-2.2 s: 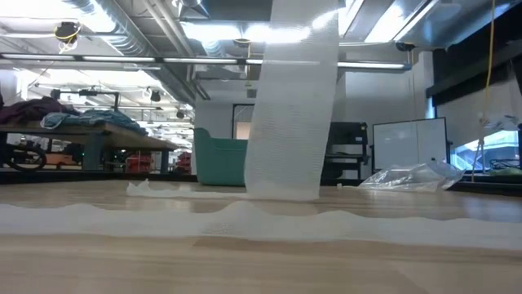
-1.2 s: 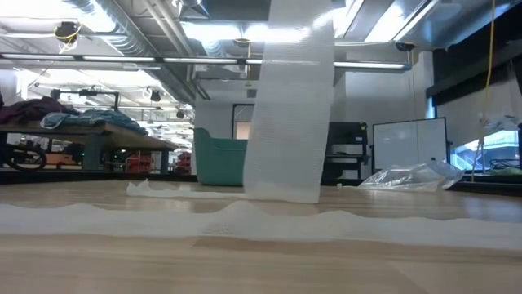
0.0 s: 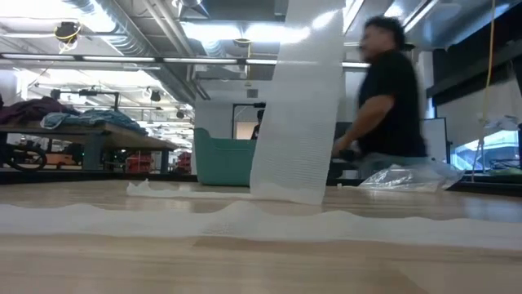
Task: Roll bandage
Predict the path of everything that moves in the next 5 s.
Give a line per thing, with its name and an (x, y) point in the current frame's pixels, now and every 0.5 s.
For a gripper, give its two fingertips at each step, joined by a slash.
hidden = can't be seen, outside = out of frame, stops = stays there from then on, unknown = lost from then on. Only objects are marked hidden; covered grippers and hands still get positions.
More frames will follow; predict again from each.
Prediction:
white gauze bandage: (295, 115) (289, 114) (288, 114) (288, 114) (287, 114) (286, 114) (287, 114) (289, 113) (288, 112) (282, 109) (280, 110)

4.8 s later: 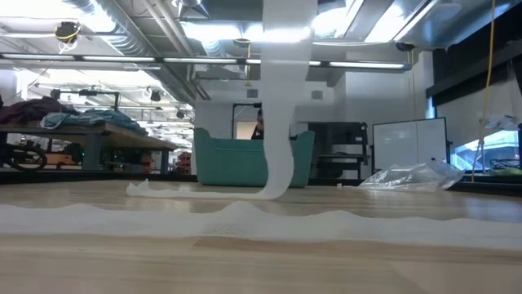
white gauze bandage: (278, 108) (284, 113) (269, 113) (253, 114) (249, 114) (252, 113) stops

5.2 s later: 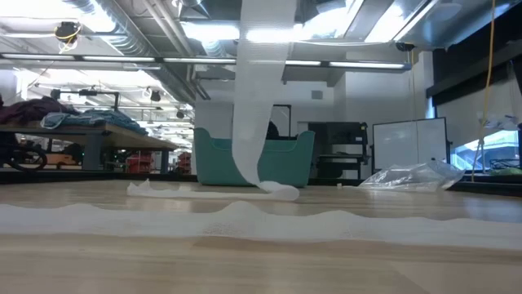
white gauze bandage: (254, 112) (260, 111) (262, 108) (264, 107) (262, 109) (268, 111) (276, 109) (277, 109) (277, 109) (272, 107) (269, 106)

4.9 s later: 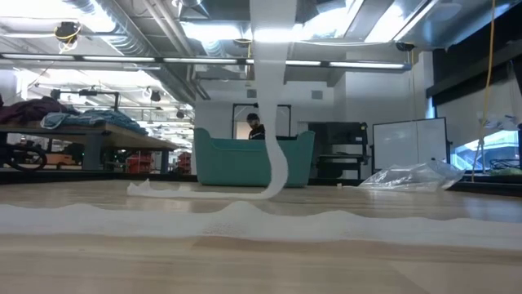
white gauze bandage: (268, 105) (273, 106) (274, 106) (275, 106) (274, 106) (274, 106) (274, 106) (277, 106) (279, 107) (277, 104) (264, 94)

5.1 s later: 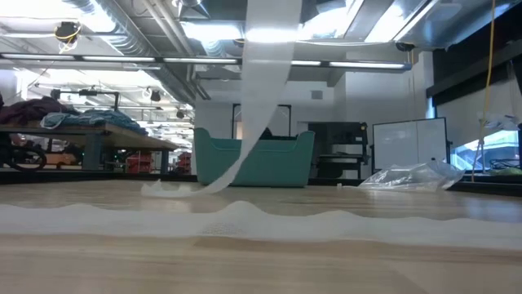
white gauze bandage: (261, 91) (257, 97) (254, 99) (260, 97) (267, 95) (273, 93) (314, 95) (354, 97) (389, 44) (380, 11) (331, 22)
robot's right gripper: outside (305, 6)/(301, 20) (283, 5)/(282, 21) outside outside outside outside outside outside outside outside

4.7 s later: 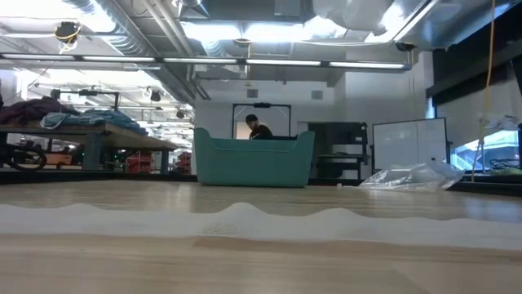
white gauze bandage: (349, 10) (319, 29) (342, 39) (345, 53) (324, 82) (321, 82) (319, 82) (302, 88) (300, 88) (303, 84) (307, 78)
robot's left gripper: outside outside (321, 3)/(323, 3) (317, 19)/(319, 19) (301, 54)/(303, 53) (301, 54)/(303, 54) (301, 54)/(303, 53) (301, 54)/(303, 53) (302, 50)/(304, 49) (304, 43)/(306, 42) (304, 45)/(306, 44)
robot's right gripper: outside outside outside outside (245, 44)/(251, 58) (257, 32)/(264, 50) (286, 16)/(289, 39) (296, 14)/(297, 38) (397, 4)/(379, 29) (368, 86)/(356, 95) (350, 5)/(349, 6)

